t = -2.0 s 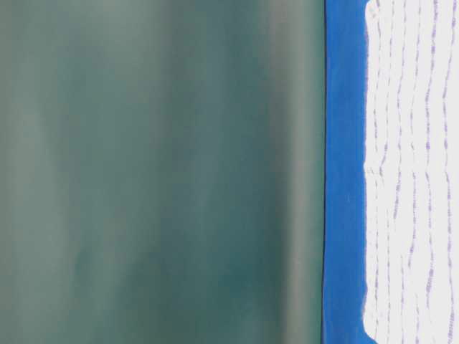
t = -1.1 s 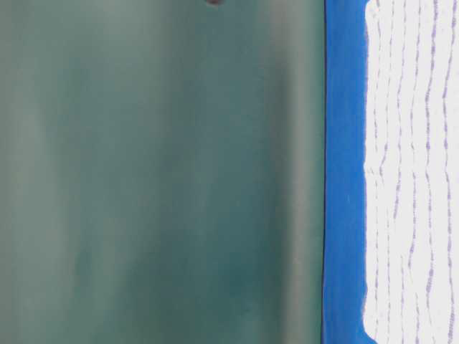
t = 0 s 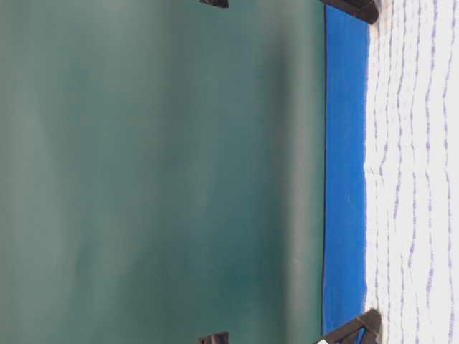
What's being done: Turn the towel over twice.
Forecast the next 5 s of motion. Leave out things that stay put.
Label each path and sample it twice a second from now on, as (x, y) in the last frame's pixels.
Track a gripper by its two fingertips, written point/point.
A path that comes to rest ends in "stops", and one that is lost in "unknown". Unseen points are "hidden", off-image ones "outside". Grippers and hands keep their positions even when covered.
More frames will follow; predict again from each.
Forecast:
white towel with blue stripes: (420, 172) (419, 172) (395, 173) (338, 173) (265, 173) (269, 179) (356, 175) (421, 172) stops
left gripper: (374, 310)/(379, 316) (369, 311)/(375, 316) (312, 307)/(317, 311) (218, 301)/(223, 305) (142, 314)/(148, 318) (143, 330)/(151, 333) outside outside outside outside outside
right gripper: (372, 23)/(378, 16) (368, 21)/(373, 15) (320, 27)/(325, 22) (224, 38)/(229, 33) (149, 26)/(155, 21) (143, 9)/(149, 5) outside outside outside outside outside

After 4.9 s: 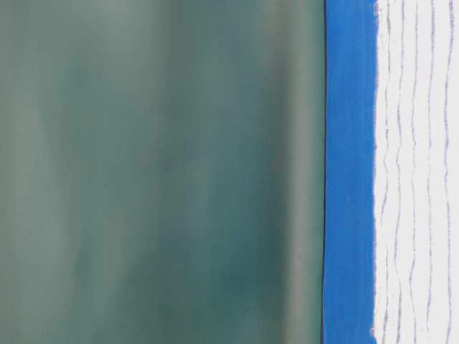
white towel with blue stripes: (425, 172) (425, 172) (425, 172) (424, 172) (421, 173) (409, 174) (387, 175) (321, 172) (256, 168) (293, 169) (356, 171)
left gripper: outside outside (303, 339)/(308, 343) (365, 331)/(373, 339) (385, 326)/(392, 333) (350, 314)/(356, 320) (308, 302)/(313, 308) (235, 295)/(240, 300) (162, 288)/(168, 293) outside outside
right gripper: outside outside (310, 3)/(314, 1) (361, 12)/(367, 5) (376, 21)/(382, 13) (349, 23)/(354, 16) (311, 25)/(316, 19) (228, 33)/(233, 27) (144, 40)/(149, 34) outside outside

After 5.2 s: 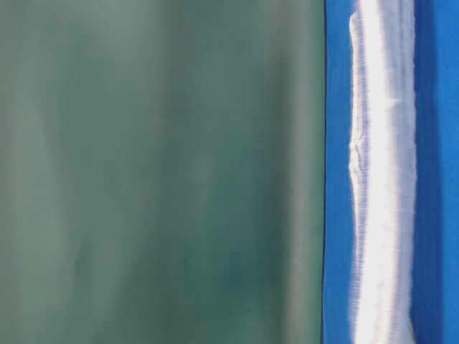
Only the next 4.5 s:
white towel with blue stripes: (383, 172) (411, 172) (417, 173) stops

